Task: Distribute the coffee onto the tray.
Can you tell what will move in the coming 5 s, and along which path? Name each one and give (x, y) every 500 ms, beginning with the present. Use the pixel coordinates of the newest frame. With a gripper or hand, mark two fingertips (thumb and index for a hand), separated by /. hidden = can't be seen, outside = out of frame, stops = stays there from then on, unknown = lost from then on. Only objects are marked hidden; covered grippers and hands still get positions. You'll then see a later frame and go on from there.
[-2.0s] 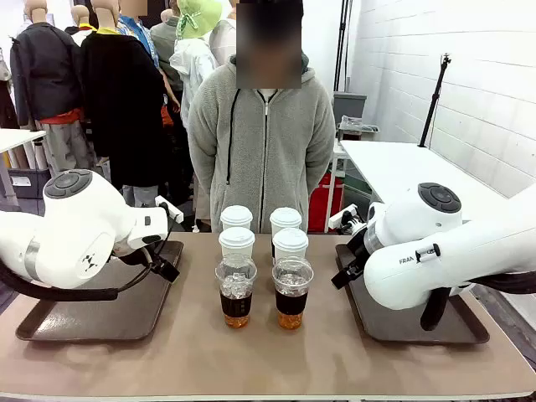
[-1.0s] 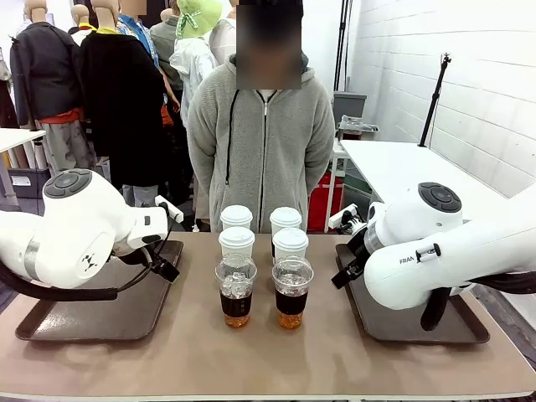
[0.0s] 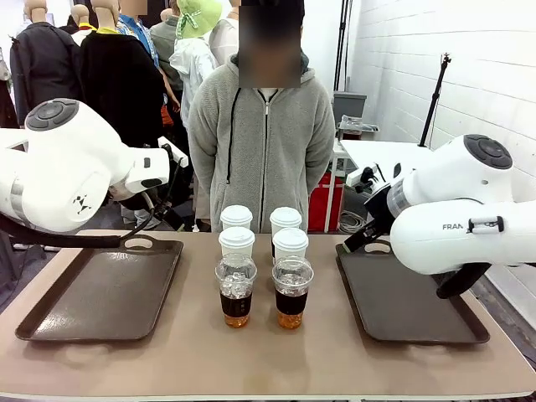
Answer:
white lidded paper coffee cup: (238, 260) (238, 260) (238, 260) (238, 260) (238, 260) (238, 260) (238, 260) (230, 237) (204, 207) (166, 191) (126, 197)
hand on the left: outside outside outside (211, 227)/(204, 234) (213, 212)/(201, 227) (226, 219)/(217, 241) (236, 230)/(230, 253) (229, 209)/(225, 230) (204, 178)/(198, 197) (166, 160)/(156, 178) (131, 167)/(112, 181)
robot's left gripper: (181, 228)/(155, 209) (177, 218)/(155, 202) (161, 212)/(137, 198) stops
robot's right gripper: (374, 232)/(347, 247) (376, 225)/(353, 237) (390, 219)/(367, 229) (390, 219)/(367, 229) (391, 219)/(368, 229) (391, 219)/(368, 229) (391, 219)/(368, 229) (391, 219)/(368, 229) (390, 219)/(367, 230) (392, 231)/(371, 245) (397, 239)/(382, 262)

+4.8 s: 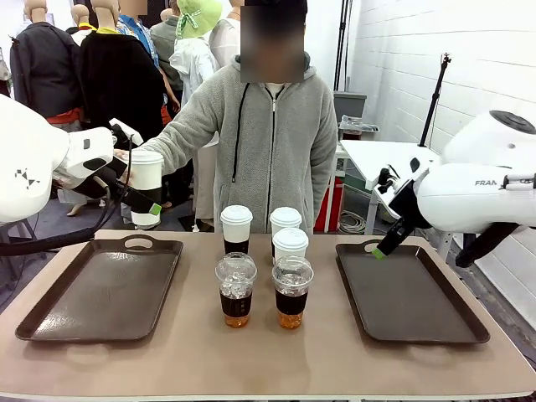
white lidded paper coffee cup: (145, 188) (98, 209) (73, 248) (73, 257) (74, 265) stops
hand on the left: (145, 157)/(132, 173) (111, 183)/(80, 193) (94, 221)/(42, 220) (111, 226)/(72, 224) (128, 231)/(101, 227) (205, 225)/(195, 228) outside outside outside outside outside
robot's right gripper: (396, 235)/(378, 255) (389, 245)/(381, 270) (372, 254)/(370, 279) (366, 253)/(362, 276) (365, 254)/(362, 278) (351, 269)/(353, 293) (334, 279)/(340, 304) (333, 282)/(338, 306) (332, 283)/(337, 307) (324, 291)/(330, 317) (311, 290)/(317, 316)

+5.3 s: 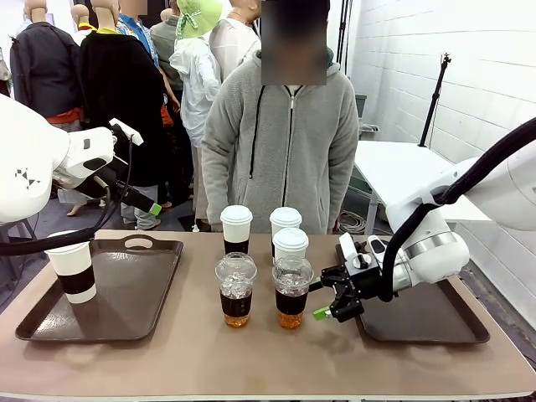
white lidded paper coffee cup: (236, 235) (236, 235) (236, 235) (233, 229) (226, 214) (190, 215) (151, 227) (131, 247) (122, 265) stops
clear iced coffee cup: (291, 292) (291, 292) (291, 292) (289, 292) (288, 292) (288, 291) (295, 289) (326, 277) (365, 259) (366, 258) (372, 248)
hand on the left: (222, 230)/(217, 236) (237, 222)/(217, 233) (252, 214)/(218, 229) (245, 205)/(222, 222) (237, 187)/(214, 201) (207, 192)/(173, 193) (173, 210)/(130, 205) (154, 231)/(109, 229) (143, 250)/(96, 245) (161, 242)/(117, 242) (249, 214)/(240, 219)
robot's right gripper: (308, 290)/(314, 316) (302, 286)/(306, 310) (296, 286)/(301, 310) (289, 285)/(295, 309) (287, 282)/(291, 302) (283, 285)/(286, 300) (287, 286)/(290, 299) (331, 267)/(336, 281) (361, 255)/(365, 266) (361, 257)/(365, 268) (371, 244)/(371, 253)

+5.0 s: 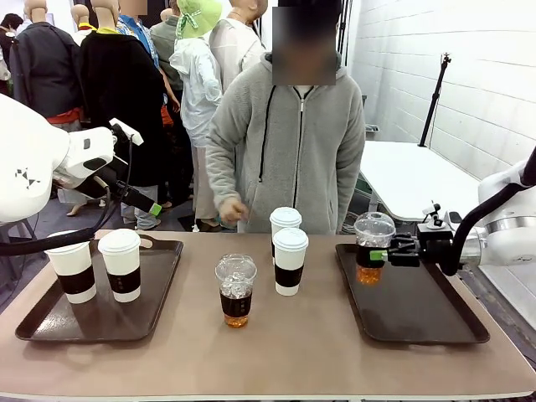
white lidded paper coffee cup: (289, 261) (289, 261) (289, 261) (289, 261) (289, 261) (289, 261) (289, 261) (288, 256) (286, 243) (270, 219) (227, 210)
clear iced coffee cup: (372, 248) (374, 240) (374, 236) (374, 239) stops
hand on the left: (249, 214)/(240, 219) (261, 218)/(254, 222) (266, 219)/(259, 224) (266, 220)/(261, 225) (266, 213)/(260, 219) (271, 216)/(266, 229) (282, 229)/(277, 253) (287, 229)/(282, 256) (290, 218)/(284, 242) (274, 191)/(268, 214) (232, 182)/(222, 204)
robot's right gripper: (371, 244)/(371, 253) (375, 233)/(373, 241) (374, 234)/(371, 242) (374, 236)/(371, 244) (373, 240)/(370, 248) (374, 240)/(370, 248) (378, 241)/(373, 250) (390, 247)/(384, 255) (397, 250)/(391, 258) stops

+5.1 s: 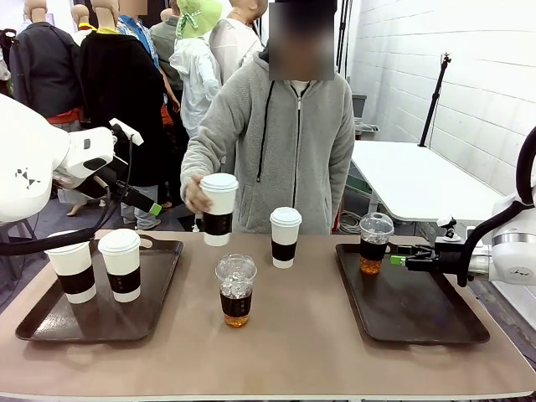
white lidded paper coffee cup: (218, 209) (162, 212) (121, 222) (104, 232) (96, 238) stops
hand on the left: (223, 181)/(211, 203) (174, 187)/(147, 201) (139, 200)/(102, 202) (121, 214)/(81, 208) (113, 227)/(69, 214) (141, 224)/(120, 215) (183, 229)/(170, 227) (226, 234)/(220, 240) (231, 234)/(225, 239) (236, 232)/(230, 238) (249, 227)/(242, 236)
robot's right gripper: (398, 251)/(392, 259) (400, 253)/(395, 262) (402, 267)/(399, 279) (374, 272)/(375, 288) (346, 277)/(349, 297) (329, 283)/(332, 304) (330, 283)/(333, 304) (321, 280)/(323, 301) (292, 285)/(292, 306) (280, 284)/(277, 306) (280, 284)/(277, 306)

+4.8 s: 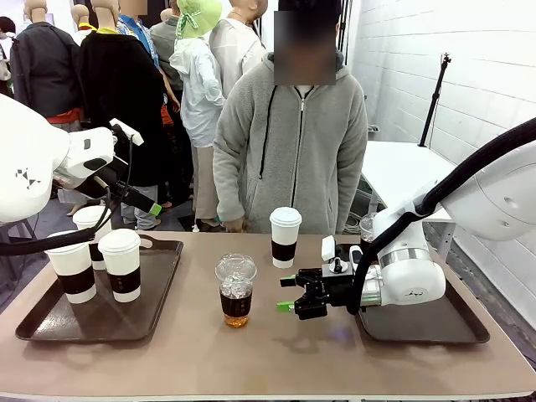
white lidded paper coffee cup: (285, 237) (285, 237) (285, 237) (285, 237) (284, 228) (263, 216) (204, 214) (148, 220) (141, 235) stops
clear iced coffee cup: (236, 291) (236, 291) (236, 291) (236, 291) (236, 291) (236, 291) (236, 290) (235, 289) (264, 280) (312, 274) (322, 275)
hand on the left: (240, 230)/(234, 236) (262, 222)/(253, 235) (283, 213)/(272, 234) (290, 211)/(281, 232) (281, 205)/(281, 222) (258, 188)/(257, 206) (223, 197)/(186, 201) (167, 206)/(132, 187) (158, 220)/(121, 213) (162, 224)/(124, 206) (215, 230)/(200, 229)
robot's right gripper: (280, 284)/(277, 306) (277, 283)/(275, 305) (263, 286)/(260, 308) (250, 286)/(248, 308) (244, 286)/(243, 308) (234, 287)/(234, 308) (228, 287)/(228, 306) (227, 289)/(226, 303) (254, 282)/(256, 296) (301, 277)/(306, 291) (315, 278)/(319, 291)

